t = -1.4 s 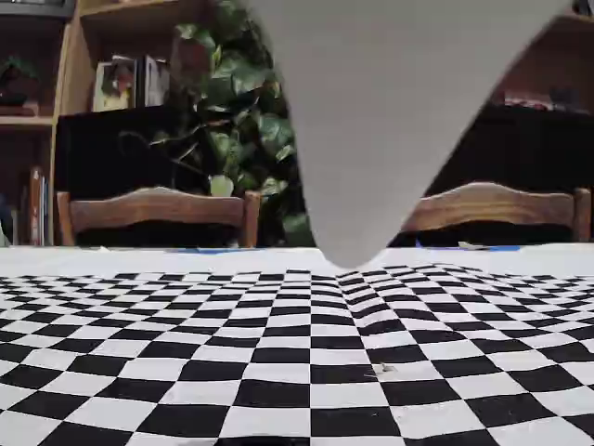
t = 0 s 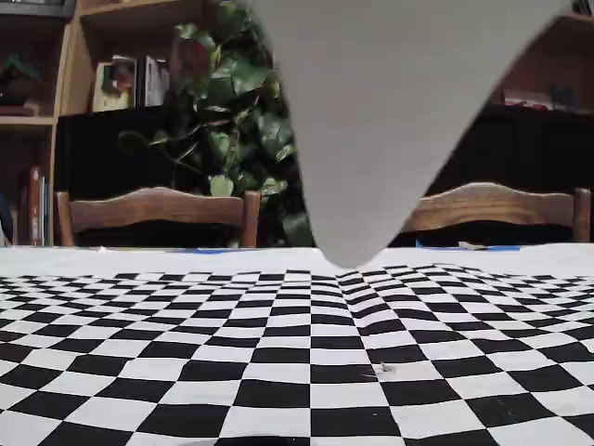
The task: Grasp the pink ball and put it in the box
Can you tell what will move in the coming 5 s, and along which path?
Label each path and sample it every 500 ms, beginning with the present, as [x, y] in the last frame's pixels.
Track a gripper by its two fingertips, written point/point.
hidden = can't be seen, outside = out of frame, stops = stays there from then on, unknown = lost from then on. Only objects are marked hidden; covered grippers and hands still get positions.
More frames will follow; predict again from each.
white robot gripper: [349, 267]/[347, 251] [349, 267]/[347, 251] [349, 267]/[347, 251] [349, 267]/[347, 251] [349, 267]/[347, 251] [349, 267]/[347, 251] [349, 255]/[347, 239] [352, 162]/[350, 147] [357, 16]/[355, 5] outside outside

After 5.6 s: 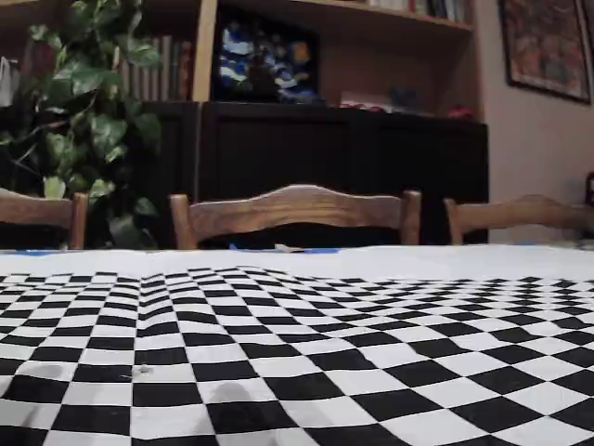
pink ball: hidden hidden hidden hidden [299, 375] [288, 375] [278, 375] [270, 375] stops
white robot gripper: outside outside outside outside outside outside outside [371, 100]/[168, 105] [375, 156]/[158, 159] [378, 212]/[149, 213] [381, 257]/[143, 256]

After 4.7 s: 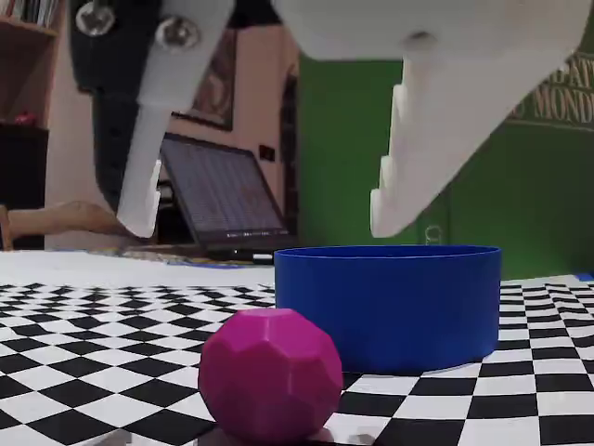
white robot gripper: [380, 235]/[145, 235] [381, 271]/[143, 269] [383, 307]/[140, 304] [384, 343]/[138, 338] [383, 346]/[141, 341] [382, 355]/[145, 349] [381, 365]/[150, 360] [379, 371]/[155, 366] [377, 373]/[160, 369] [375, 379]/[164, 375] [375, 385]/[178, 382]

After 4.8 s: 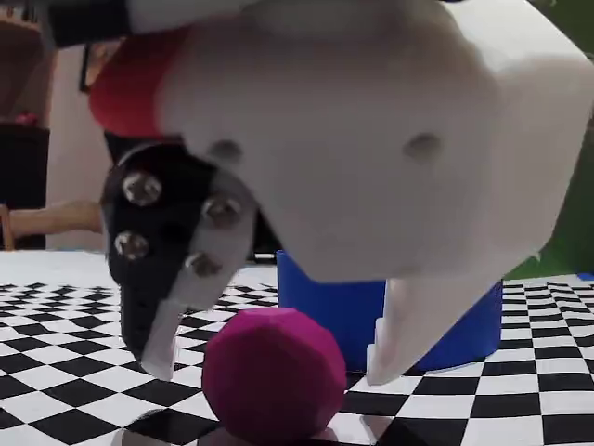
pink ball: [274, 375] [290, 366] [306, 356] [318, 344] [318, 323] [317, 287] [316, 229] [315, 171] [314, 147] [314, 132] [314, 128]
white robot gripper: [374, 383]/[166, 379] [376, 389]/[195, 387] [378, 395]/[223, 396] [379, 396]/[246, 398] [378, 375]/[248, 379] [376, 340]/[251, 344] [372, 281]/[253, 285] [368, 223]/[255, 226] [364, 196]/[259, 200] [360, 178]/[263, 183] [357, 172]/[266, 176]

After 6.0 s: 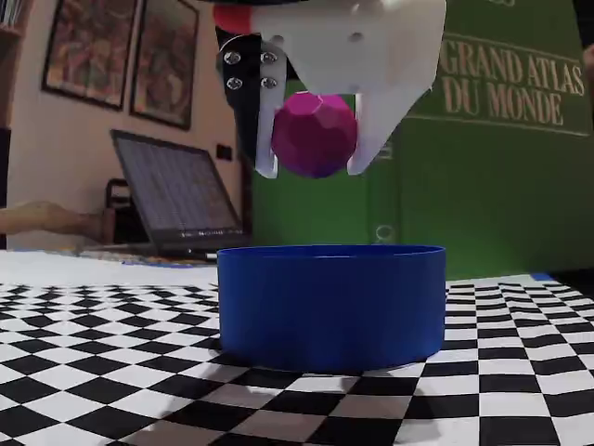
pink ball: [314, 135] [314, 150] [315, 164] [315, 175] [315, 184] [314, 187] [314, 189] [314, 190] hidden hidden hidden
white robot gripper: [353, 174]/[272, 177] [352, 187]/[273, 191] [352, 201]/[274, 205] [351, 211]/[275, 214] [351, 219]/[276, 222] [351, 221]/[275, 224] [351, 221]/[274, 225] [350, 205]/[277, 208] [344, 125]/[297, 122] [339, 46]/[317, 37] [338, 58]/[329, 46]

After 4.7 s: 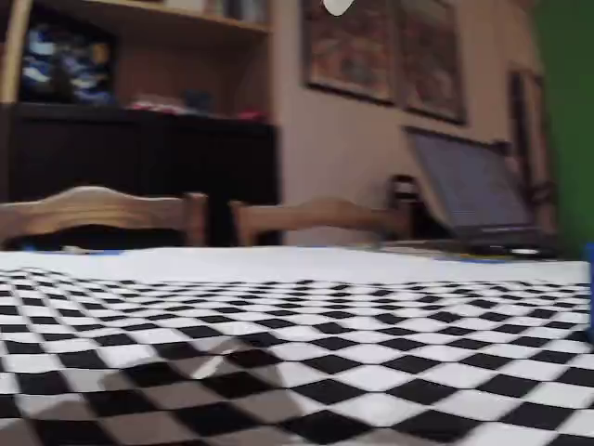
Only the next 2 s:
white robot gripper: [337, 14]/[325, 3] [339, 88]/[331, 75] [342, 161]/[338, 147] [344, 219]/[342, 204] [344, 255]/[343, 239]

